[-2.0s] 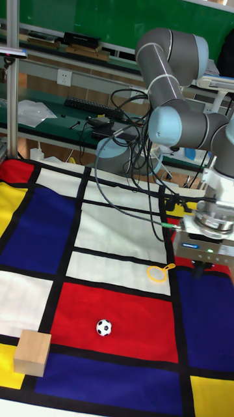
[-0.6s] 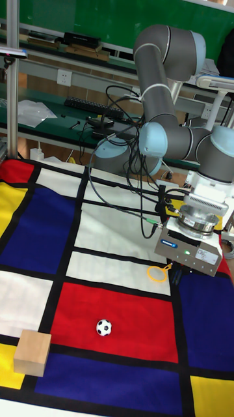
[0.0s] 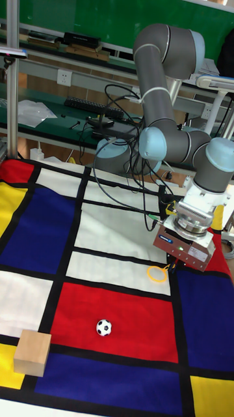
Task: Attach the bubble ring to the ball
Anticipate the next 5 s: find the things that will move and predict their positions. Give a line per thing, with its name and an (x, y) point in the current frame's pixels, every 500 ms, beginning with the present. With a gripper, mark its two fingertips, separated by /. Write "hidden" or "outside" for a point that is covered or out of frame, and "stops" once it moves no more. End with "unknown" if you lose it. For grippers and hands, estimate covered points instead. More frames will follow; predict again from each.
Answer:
robot gripper: (169, 272)/(173, 273) (163, 272)/(171, 275) (161, 268)/(169, 273) (158, 262)/(168, 270) (158, 260)/(168, 269) (159, 264)/(170, 272) (160, 266)/(171, 274) (161, 267)/(170, 274) (162, 268)/(169, 273) (162, 268)/(169, 273) (162, 266)/(168, 270)

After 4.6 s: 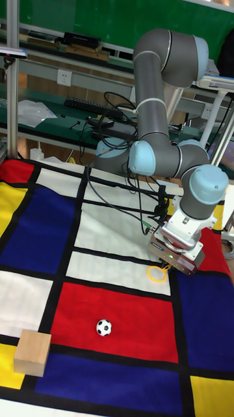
yellow bubble ring: (160, 272) (160, 270) (160, 268) (152, 271) (131, 283) (128, 286) (129, 287) (125, 297) (110, 309) (105, 316) (103, 319)
robot gripper: (162, 268)/(169, 273) (162, 265)/(167, 269) (161, 263)/(166, 266) (151, 265)/(157, 268) (127, 277)/(134, 279) (123, 279)/(130, 281) (124, 281)/(130, 283) (118, 292)/(125, 291) (102, 302)/(109, 301) (97, 309)/(103, 308) (94, 313)/(101, 311)

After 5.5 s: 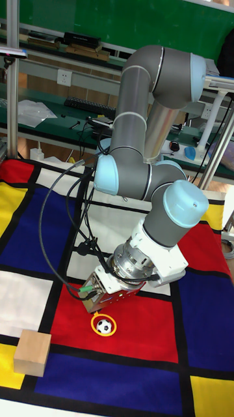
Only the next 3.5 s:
yellow bubble ring: (101, 320) (101, 320) (101, 321) (101, 321) (99, 323) (98, 325) (97, 326) (97, 326)
robot gripper: (92, 314)/(99, 311) (92, 314)/(99, 312) (91, 315)/(98, 312) (91, 315)/(98, 312) (103, 309)/(109, 307) (115, 303)/(121, 302) (128, 297)/(132, 296) (127, 284)/(132, 284)

